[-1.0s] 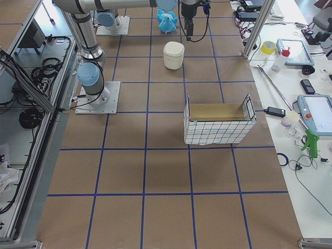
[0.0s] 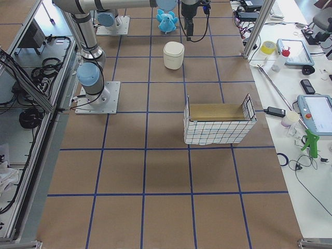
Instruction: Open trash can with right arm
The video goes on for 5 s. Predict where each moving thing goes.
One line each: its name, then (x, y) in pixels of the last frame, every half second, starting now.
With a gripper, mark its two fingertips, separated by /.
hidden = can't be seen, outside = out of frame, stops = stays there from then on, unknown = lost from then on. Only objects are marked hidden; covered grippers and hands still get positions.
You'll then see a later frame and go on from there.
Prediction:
black robot gripper: (189, 40)/(189, 39) (188, 39)/(188, 38) (186, 36)/(186, 35) (182, 32)/(182, 31) (179, 37)/(179, 36) (177, 43)/(177, 42) (175, 48)/(175, 47) (174, 49)/(174, 48) (173, 51)/(173, 50) (176, 45)/(176, 44) (181, 40)/(181, 38)

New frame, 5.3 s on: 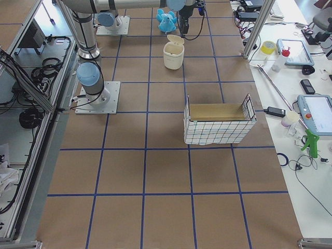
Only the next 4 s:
black robot gripper: (183, 38)/(184, 35) (186, 41)/(187, 37) (188, 43)/(189, 38) (187, 43)/(188, 38) (186, 43)/(187, 39) (186, 43)/(187, 39) stops

